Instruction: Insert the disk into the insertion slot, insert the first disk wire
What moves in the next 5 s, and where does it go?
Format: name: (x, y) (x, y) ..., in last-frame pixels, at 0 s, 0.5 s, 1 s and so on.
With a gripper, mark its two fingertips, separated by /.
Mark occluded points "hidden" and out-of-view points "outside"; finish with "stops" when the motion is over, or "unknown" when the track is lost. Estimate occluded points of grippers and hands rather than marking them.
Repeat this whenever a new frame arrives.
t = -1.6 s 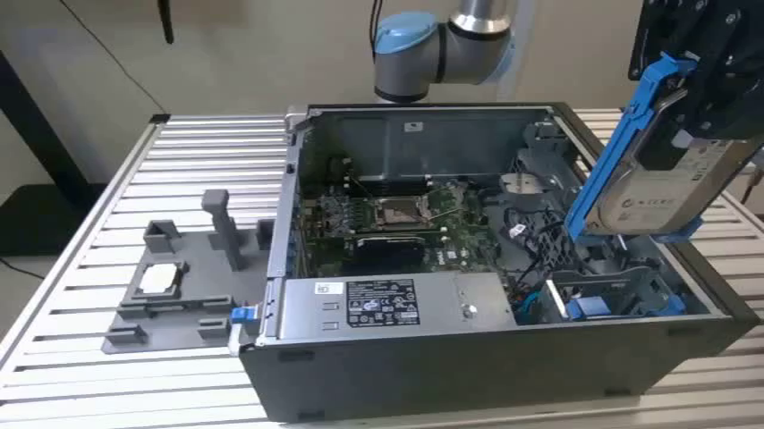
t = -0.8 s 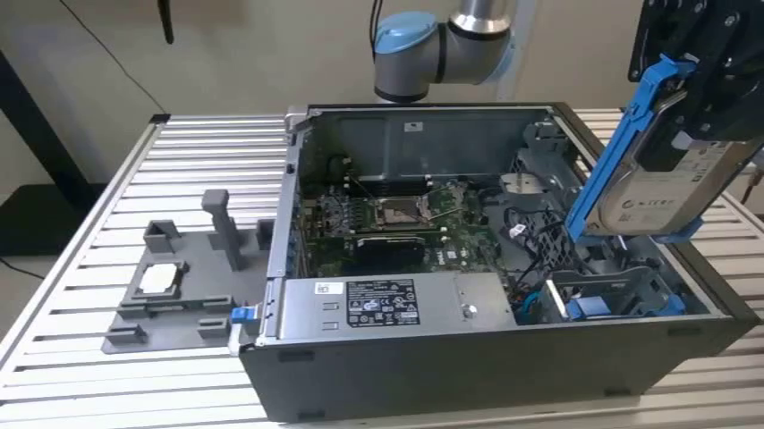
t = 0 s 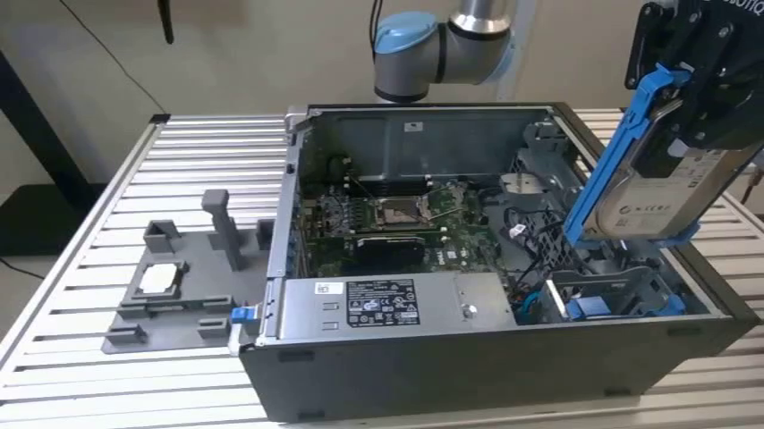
hard disk in blue caddy: (674, 163) (673, 169) (671, 175) (669, 180) (668, 186) (666, 191) (665, 197) (663, 204) (661, 212) (658, 220) (655, 228)
gripper: (634, 157)/(650, 176) (631, 161)/(648, 180) (628, 168)/(644, 187) (629, 176)/(645, 195) (629, 182)/(645, 201) (628, 186)/(644, 206) (626, 191)/(642, 211) (626, 199)/(642, 219) (625, 207)/(640, 227) (623, 213)/(638, 233) (619, 220)/(634, 240)

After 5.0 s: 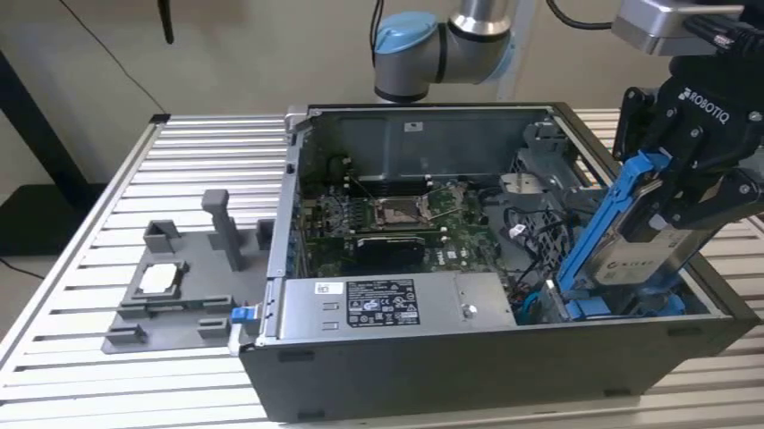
hard disk in blue caddy: (655, 228) (653, 231) (651, 234) (648, 238) (646, 242) (644, 247) (640, 254) (636, 262) stops
gripper: (619, 220)/(634, 240) (616, 222)/(631, 242) (614, 225)/(629, 245) (615, 227)/(630, 246) (613, 233)/(627, 252) (609, 239)/(623, 259) (605, 246)/(619, 265) (601, 252)/(614, 272) (598, 257)/(611, 277) stops

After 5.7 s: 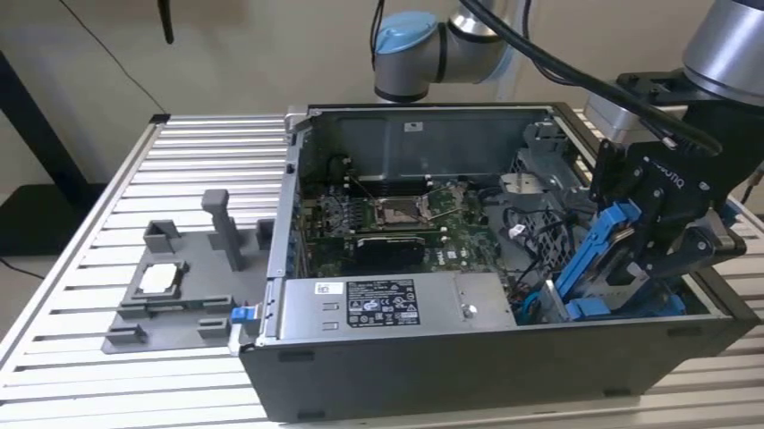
gripper: (594, 252)/(615, 283) (594, 252)/(615, 283) (592, 248)/(618, 286) (599, 238)/(625, 276) (608, 223)/(637, 261) (610, 221)/(638, 259) (612, 227)/(632, 254) (618, 227)/(632, 246) (618, 224)/(633, 243) (610, 230)/(624, 248) (605, 236)/(619, 255)

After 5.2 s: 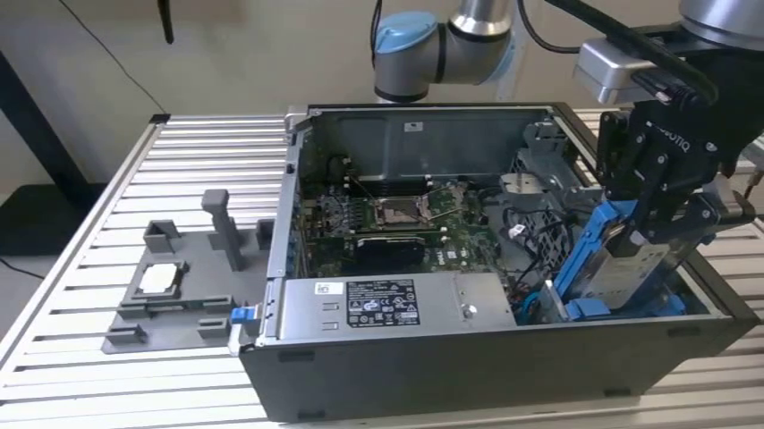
hard disk in blue caddy: (629, 265) (631, 266) (633, 267) (635, 268) (634, 266) (637, 260) (642, 250) (651, 234) (649, 235) (645, 241) (640, 247)
gripper: (603, 239)/(617, 258) (604, 240)/(617, 259) (606, 230)/(626, 255) (611, 222)/(630, 248) (613, 225)/(628, 245) (616, 221)/(631, 240) (628, 202)/(644, 221) (639, 186)/(656, 204) (635, 189)/(652, 207) (626, 195)/(642, 214) (619, 203)/(634, 222)

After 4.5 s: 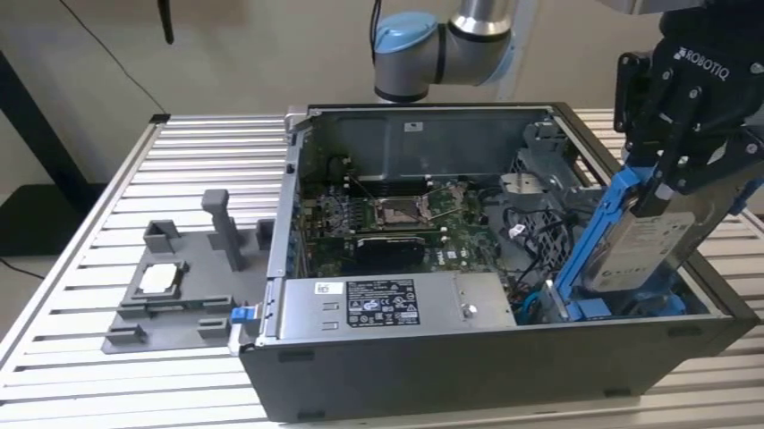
hard disk in blue caddy: (645, 241) (640, 247) (637, 253) (634, 259) (635, 267) (635, 268) (635, 268) (634, 266) (634, 264) stops
gripper: (626, 195)/(642, 214) (619, 203)/(634, 222) (613, 213)/(627, 232) (612, 215)/(626, 234) (610, 210)/(630, 235) (611, 207)/(632, 233) (612, 204)/(634, 231) (609, 209)/(629, 235) (606, 219)/(620, 237) stops

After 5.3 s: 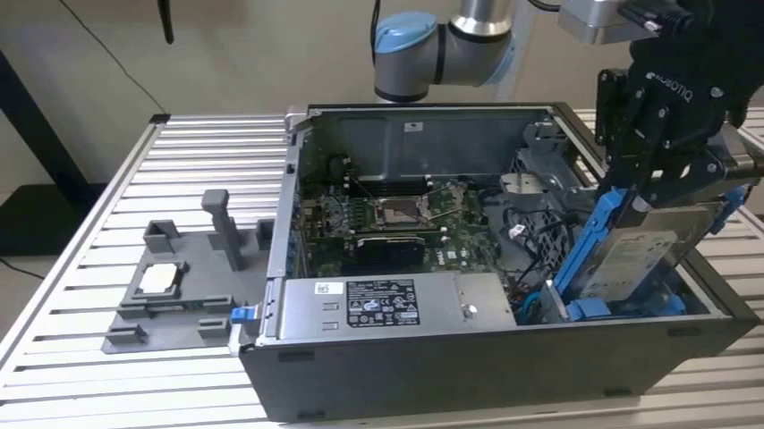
hard disk in blue caddy: (634, 257) (642, 243) (653, 224) (667, 199) (673, 191) (676, 187) (672, 194) (667, 203) (662, 213) (657, 222) (651, 232)
gripper: (609, 204)/(623, 223) (620, 185)/(636, 203) (629, 167)/(646, 186) (643, 143)/(662, 161) (658, 117)/(678, 135) (656, 123)/(676, 141) (649, 134)/(668, 152) (643, 144)/(661, 162) (638, 155)/(655, 173) (633, 166)/(651, 184) (629, 176)/(646, 195)

